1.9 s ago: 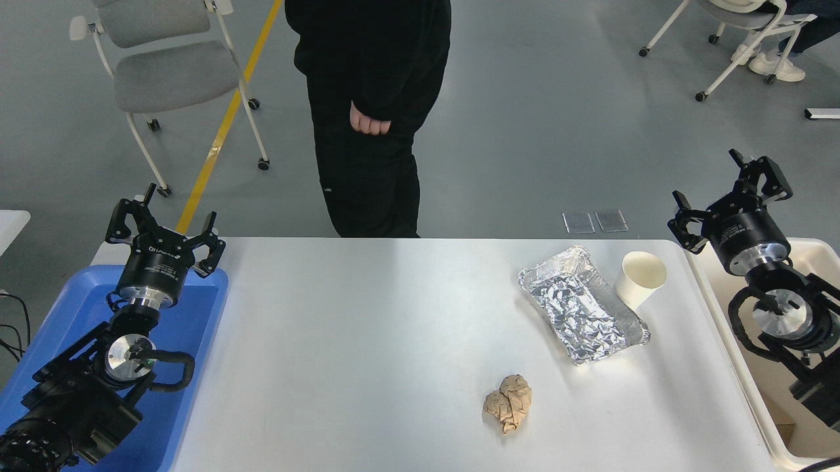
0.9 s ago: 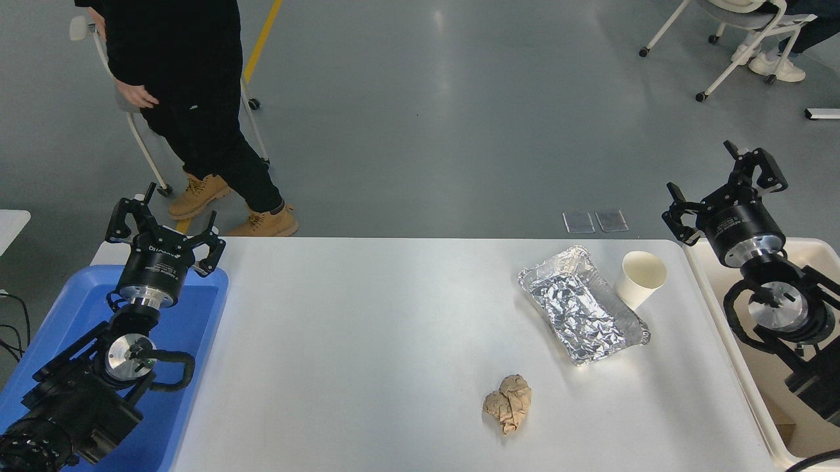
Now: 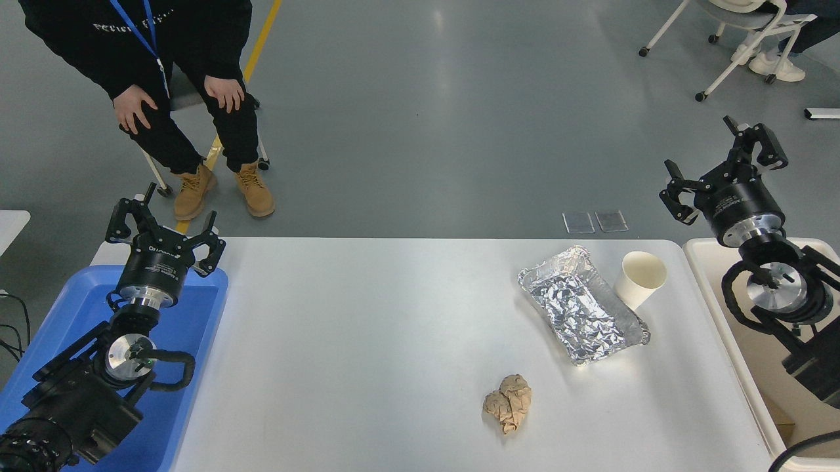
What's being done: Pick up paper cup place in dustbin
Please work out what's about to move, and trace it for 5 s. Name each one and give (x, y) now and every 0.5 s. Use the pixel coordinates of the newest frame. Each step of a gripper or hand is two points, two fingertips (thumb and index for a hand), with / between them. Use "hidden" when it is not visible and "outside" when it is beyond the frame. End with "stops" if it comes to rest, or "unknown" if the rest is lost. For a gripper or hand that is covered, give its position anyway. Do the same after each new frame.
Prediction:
left hand: (156, 108)/(148, 127) (177, 58)/(183, 73) (180, 41)/(184, 50) (181, 36)/(186, 46) (176, 30)/(181, 40) outside outside (138, 33)/(131, 50) stops
right hand: (209, 94)/(220, 108) (200, 65)/(208, 75) (201, 42)/(209, 53) (222, 28)/(232, 40) (227, 21)/(240, 33) (222, 12)/(234, 23) stops
robot's right gripper: (723, 123)/(668, 163) (709, 118)/(669, 166) (717, 100)/(718, 153) (695, 157)/(735, 193) (664, 180)/(717, 209) (648, 182)/(704, 218) (660, 217)/(715, 243) (655, 262)/(706, 283) (658, 270)/(706, 290) (648, 280)/(692, 301) (656, 295)/(656, 295)

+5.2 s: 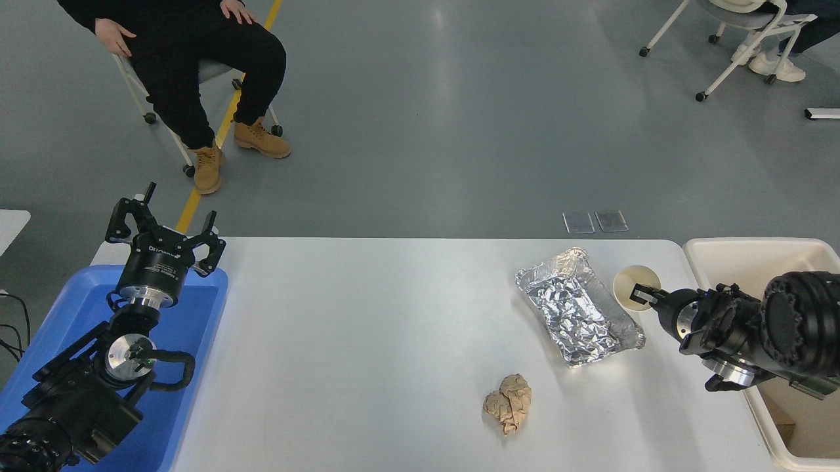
white paper cup: (635, 288) (649, 263) (681, 204) (711, 149) (729, 107) (806, 122) (837, 160) hidden (831, 349) hidden hidden
robot's right gripper: (649, 294)/(649, 294) (651, 280)/(651, 280) (696, 220)/(696, 220) (737, 150)/(737, 150) (751, 116)/(751, 116) (827, 123)/(827, 123) outside outside outside (809, 325)/(834, 376) (719, 182)/(752, 220)

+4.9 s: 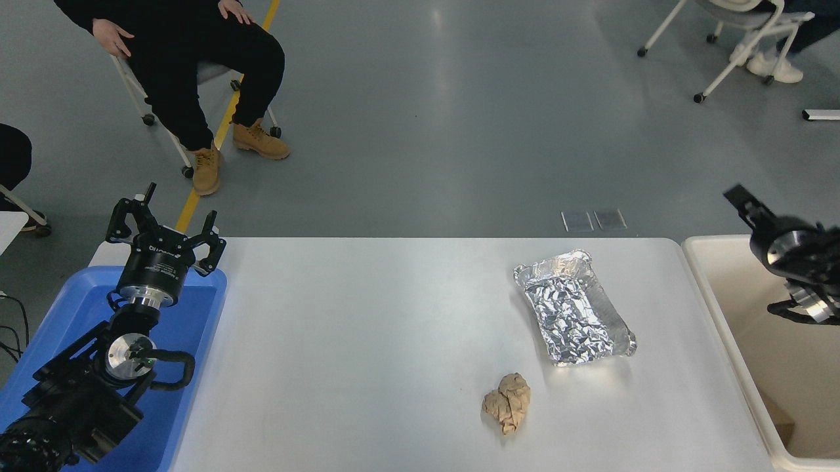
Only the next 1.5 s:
robot's right gripper: (740, 205)/(771, 244) (614, 129)/(656, 159) (552, 210)/(608, 230) (549, 260)/(612, 279)

